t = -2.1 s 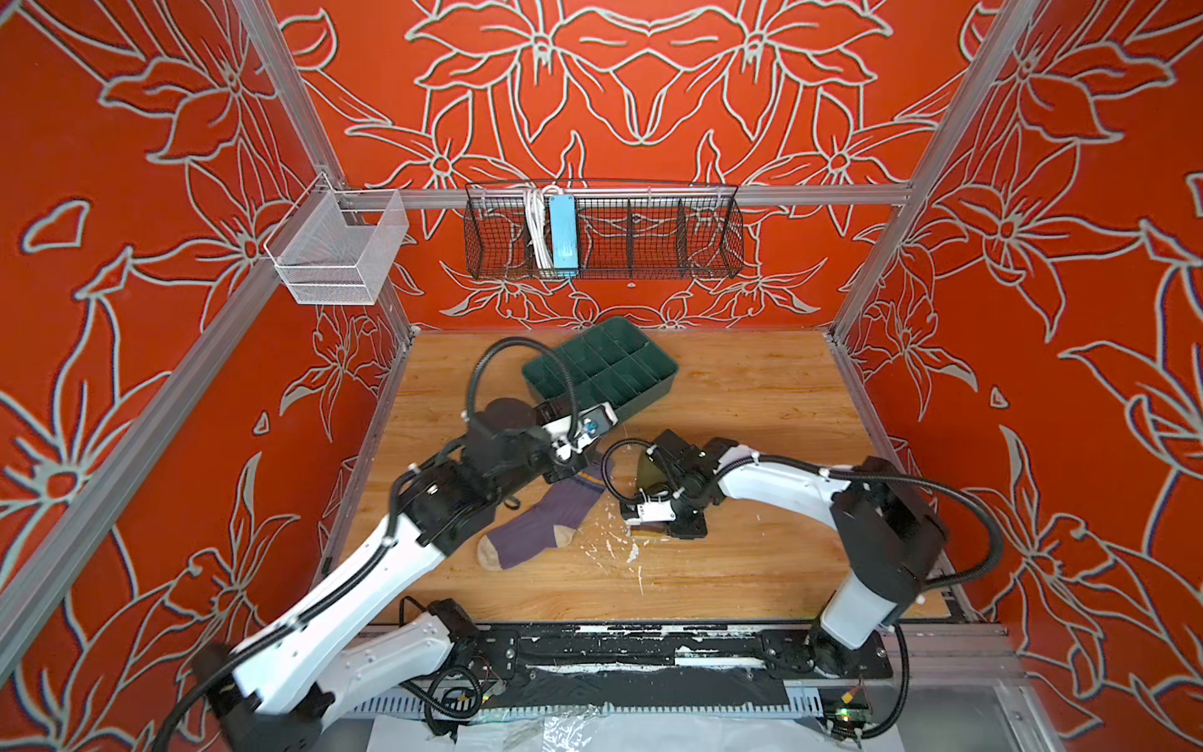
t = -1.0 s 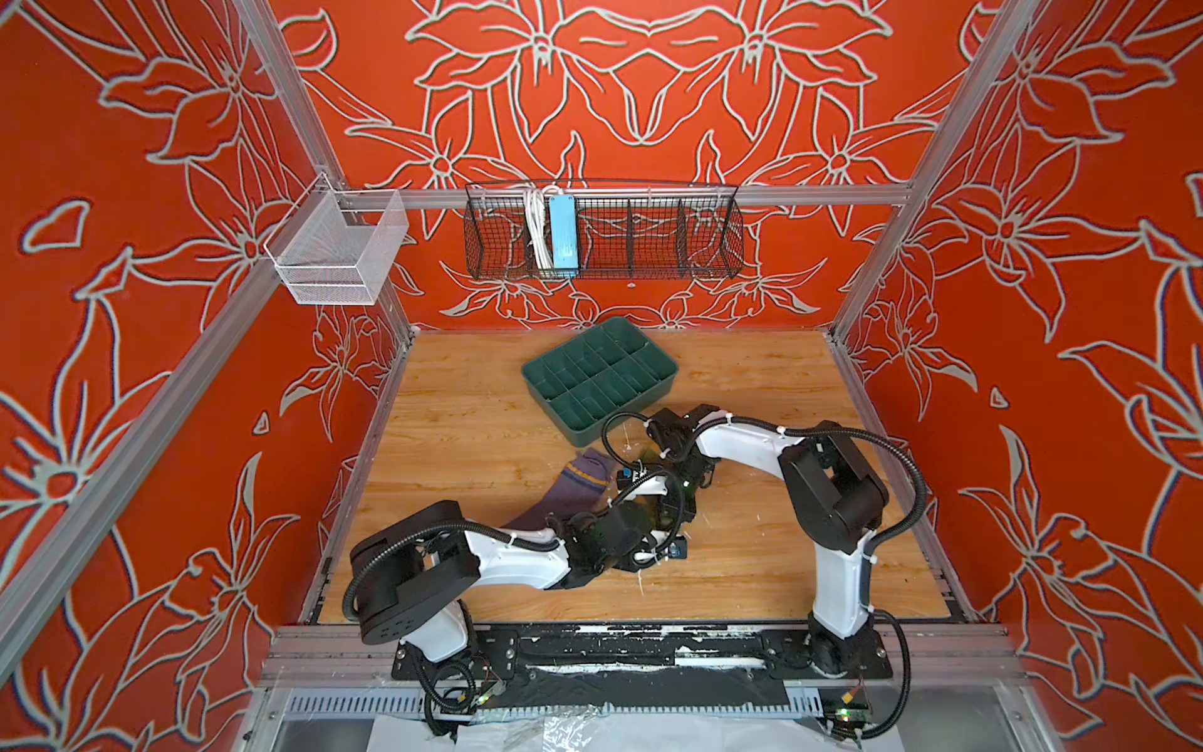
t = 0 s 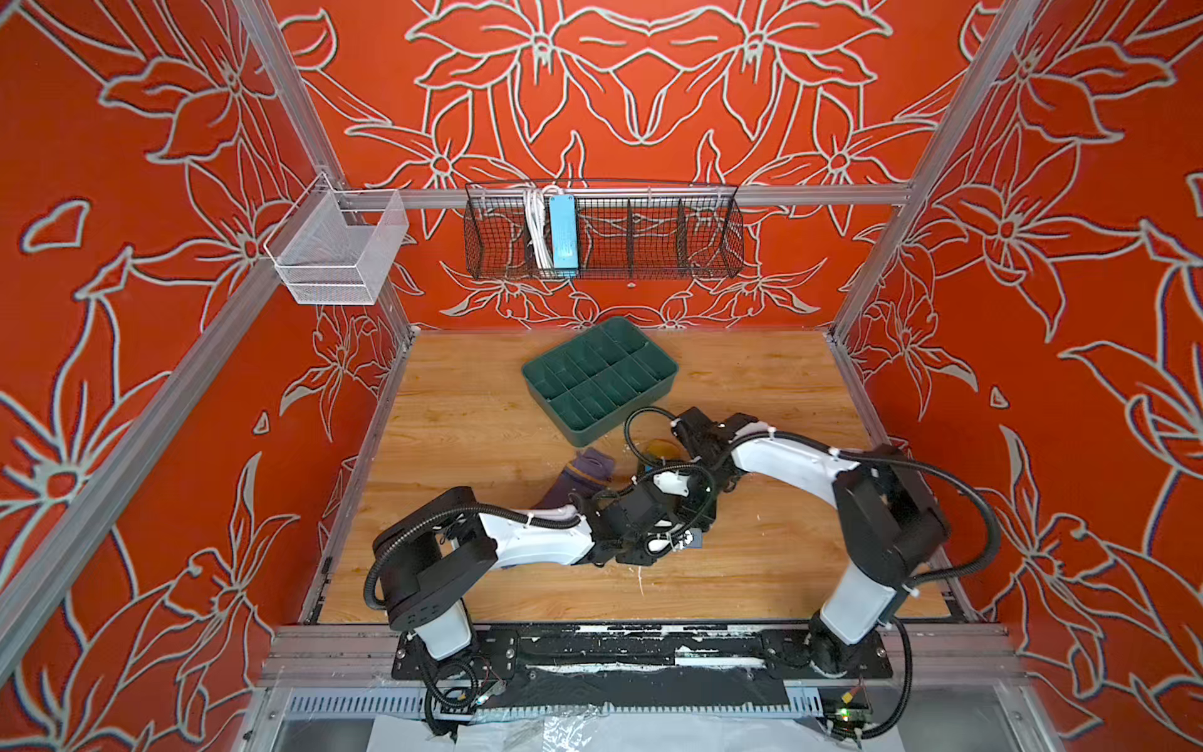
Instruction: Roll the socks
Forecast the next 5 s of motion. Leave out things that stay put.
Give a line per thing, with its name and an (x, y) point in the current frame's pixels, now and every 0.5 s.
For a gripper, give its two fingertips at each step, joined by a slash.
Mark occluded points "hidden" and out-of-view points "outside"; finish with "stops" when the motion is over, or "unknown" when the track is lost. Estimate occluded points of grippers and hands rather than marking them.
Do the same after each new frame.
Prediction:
left gripper: (673, 523)/(671, 540) (668, 518)/(655, 527) (671, 519)/(658, 525) (665, 513)/(652, 520) (661, 509)/(648, 517) (627, 498)/(609, 508) (597, 504)/(577, 519) (638, 533)/(624, 548) (655, 521)/(648, 539) (661, 524)/(652, 540) (666, 531)/(651, 540)
right gripper: (679, 508)/(692, 498) (740, 472)/(759, 501) (708, 542)/(727, 556) (679, 546)/(686, 530) (670, 547)/(676, 530) (664, 538)/(670, 522) (661, 525)/(670, 513) (665, 515)/(681, 509) (667, 507)/(682, 502) (678, 497)/(693, 496) (732, 456)/(745, 476)

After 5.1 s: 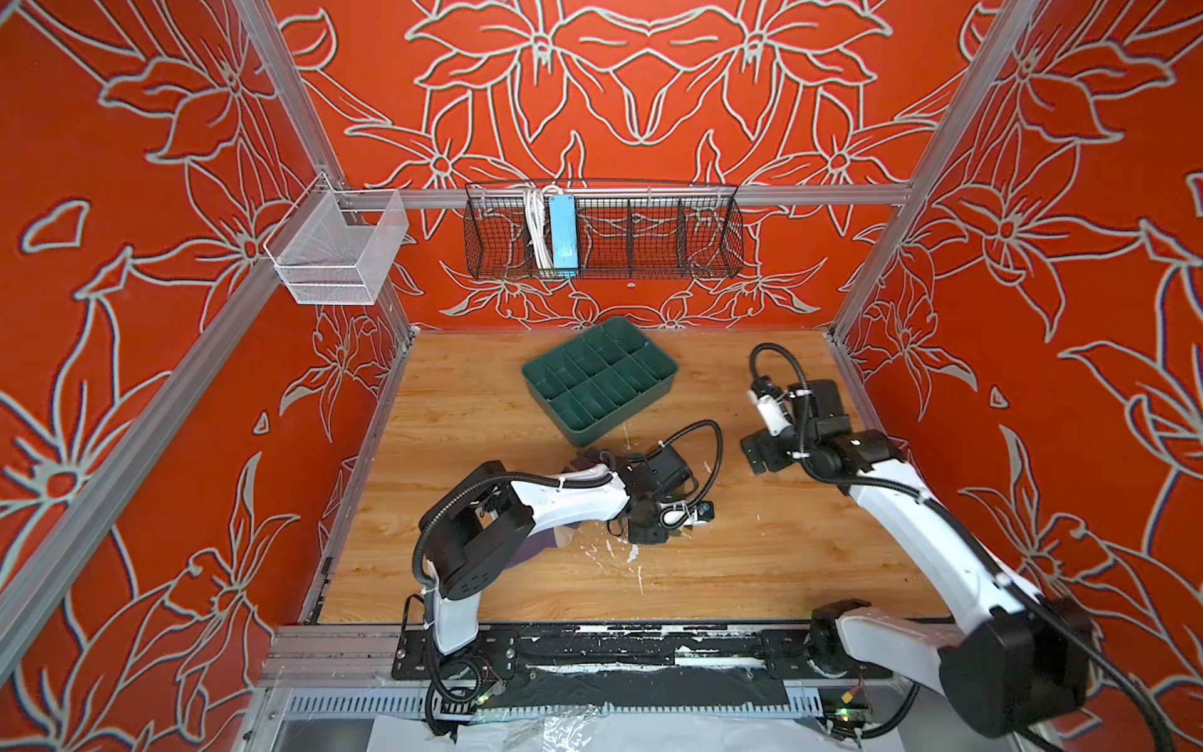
left gripper: (667, 532)/(650, 540) (670, 528)/(657, 534) (669, 524)/(658, 530) (666, 520)/(655, 527) (660, 516)/(648, 523) (614, 487)/(600, 498) (603, 509)/(588, 524) (627, 536)/(615, 552) (649, 537)/(640, 553) (670, 538)/(666, 554) (670, 542)/(659, 552)
right gripper: (742, 447)/(756, 472) (731, 494)/(758, 522) (701, 536)/(721, 543) (669, 559)/(674, 541) (664, 556)/(669, 537) (666, 548)/(671, 530) (665, 540)/(676, 529) (666, 535)/(681, 527) (669, 530)/(684, 523) (672, 525)/(687, 518) (723, 466)/(738, 479)

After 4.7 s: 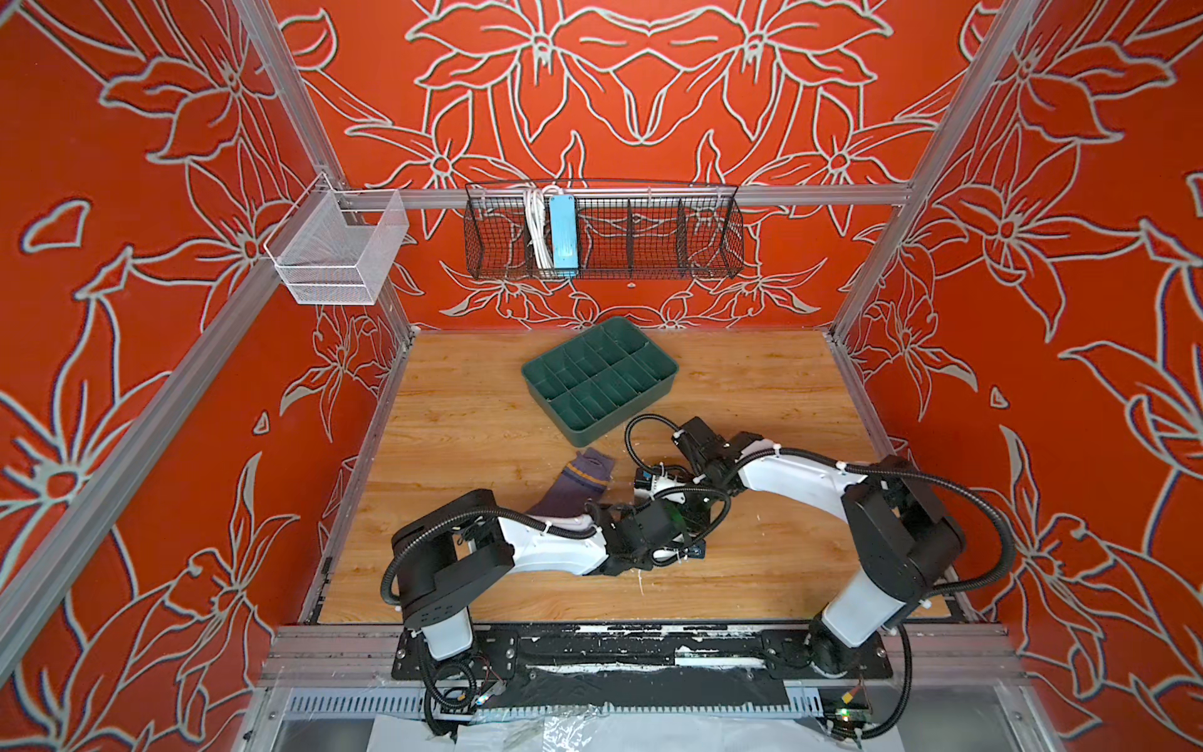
olive green sock: (664, 519) hidden (664, 519) (661, 517) (658, 515) (649, 514) (638, 513) (631, 521) (635, 528) (641, 530) (648, 527)
left gripper: (675, 538)/(671, 555) (667, 545)/(650, 551) (664, 534)/(652, 540) (658, 525)/(646, 530) (653, 515)/(640, 521) (649, 506)/(634, 513) (645, 496)/(627, 505) (621, 512)/(603, 525) (622, 586)/(610, 606) (649, 565)/(644, 585) (662, 558)/(656, 577)
right gripper: (680, 523)/(695, 515) (752, 429)/(767, 455) (735, 491)/(771, 526) (702, 518)/(724, 529) (668, 545)/(677, 532) (657, 553)/(663, 534) (651, 556)/(657, 537) (646, 549)/(658, 538) (650, 544)/(667, 536) stops

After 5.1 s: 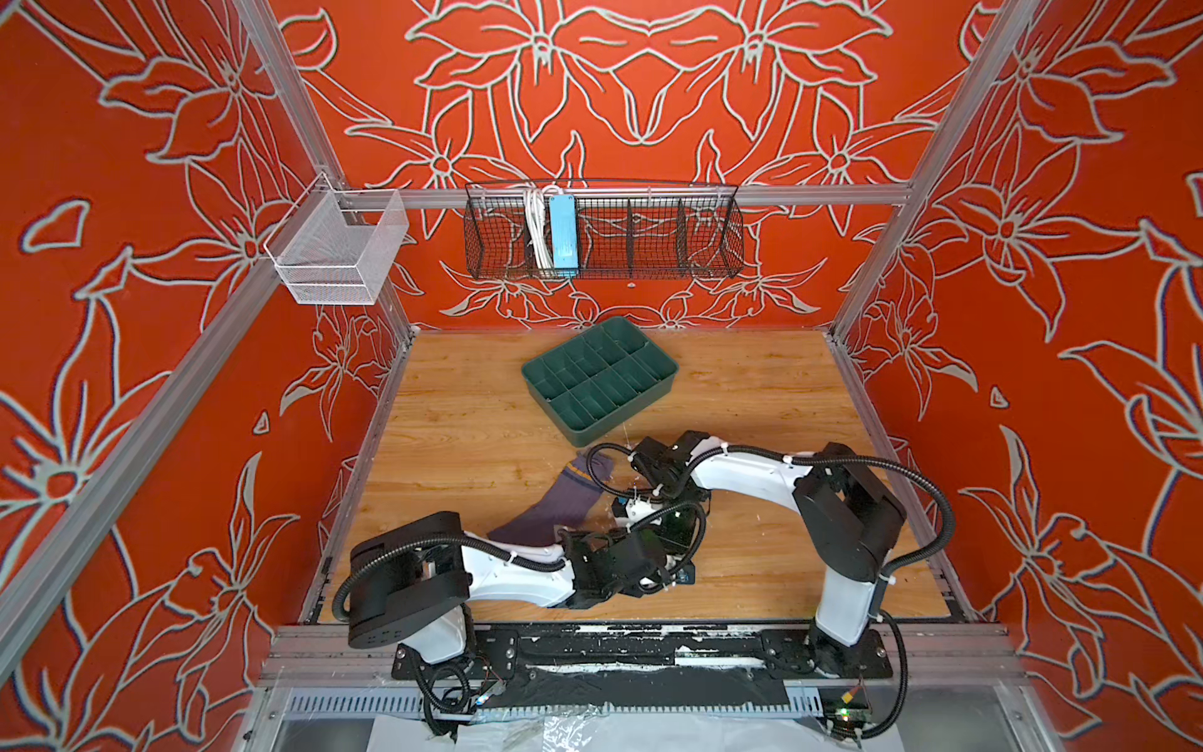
olive green sock: (650, 526) (664, 515) (677, 511) (684, 511) (683, 513) (680, 513) (682, 513) (682, 513) (681, 515) stops
left gripper: (665, 556)/(660, 575) (682, 540)/(675, 558) (673, 521)/(656, 528) (684, 519)/(671, 526) (687, 516)/(674, 524) (684, 510)/(671, 518) (684, 511)/(671, 518) (684, 513)/(671, 521) (676, 513)/(663, 521) (664, 508)/(650, 515) (639, 474)/(617, 489)
right gripper: (660, 540)/(677, 532) (694, 506)/(710, 519) (765, 442)/(782, 478) (715, 491)/(726, 547) (698, 553)/(705, 553) (684, 566)/(690, 547) (695, 556)/(702, 537) (696, 563)/(702, 544) (689, 562)/(695, 544) stops

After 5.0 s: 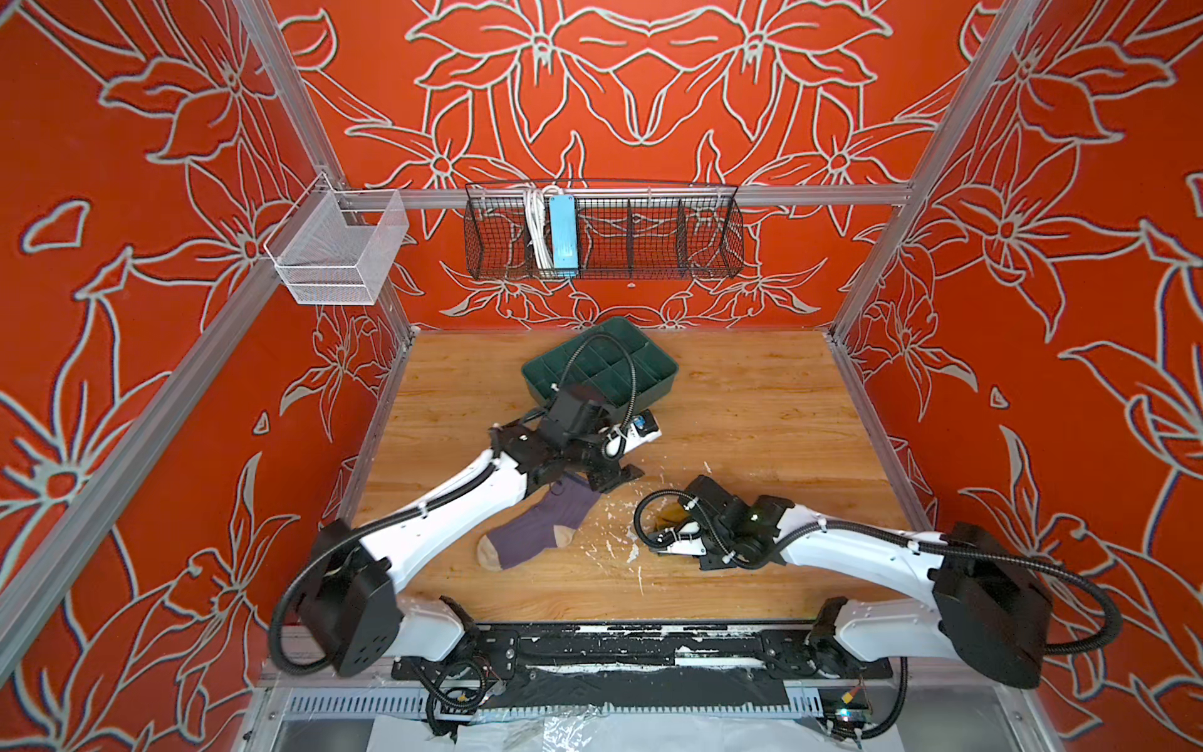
left gripper: (639, 474)/(617, 489) (573, 453)/(564, 526) (641, 549)/(632, 576) (672, 543)/(665, 562) (682, 532)/(677, 551) (685, 536)/(673, 552) (681, 531)/(662, 538) (684, 511)/(669, 516) (674, 502)/(661, 509) (667, 499)/(654, 506) (659, 504)/(645, 512)
right gripper: (686, 558)/(692, 540) (682, 545)/(695, 536) (682, 540)/(699, 532) (684, 531)/(701, 524) (688, 520)/(705, 512) (731, 468)/(746, 485) (787, 437)/(795, 469) (732, 531)/(764, 558) (685, 543)/(693, 526) stops

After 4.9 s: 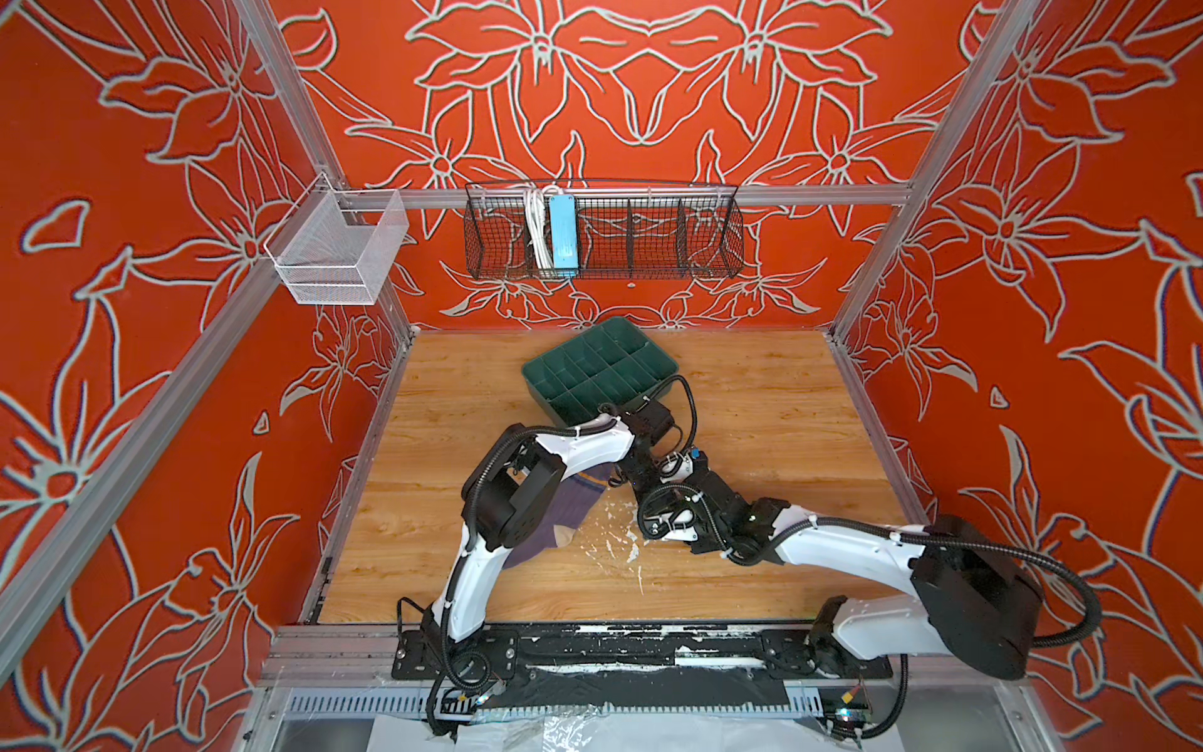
left gripper: (664, 500)/(650, 508) (647, 513)/(630, 523) (581, 491)/(560, 506) (607, 555)/(592, 572) (654, 541)/(645, 562) (677, 528)/(669, 547) (688, 537)/(678, 555) (684, 523)/(672, 538) (678, 507)/(663, 516) (675, 505)/(662, 513) (670, 501)/(657, 509)
right gripper: (677, 541)/(684, 525) (679, 547)/(686, 530) (682, 540)/(690, 525) (671, 530)/(686, 521) (677, 526)/(694, 519) (680, 523)/(695, 515) (710, 528)/(729, 535) (729, 532)/(750, 548) (746, 537)/(770, 560) (714, 550)/(725, 540) (688, 545)/(697, 529)

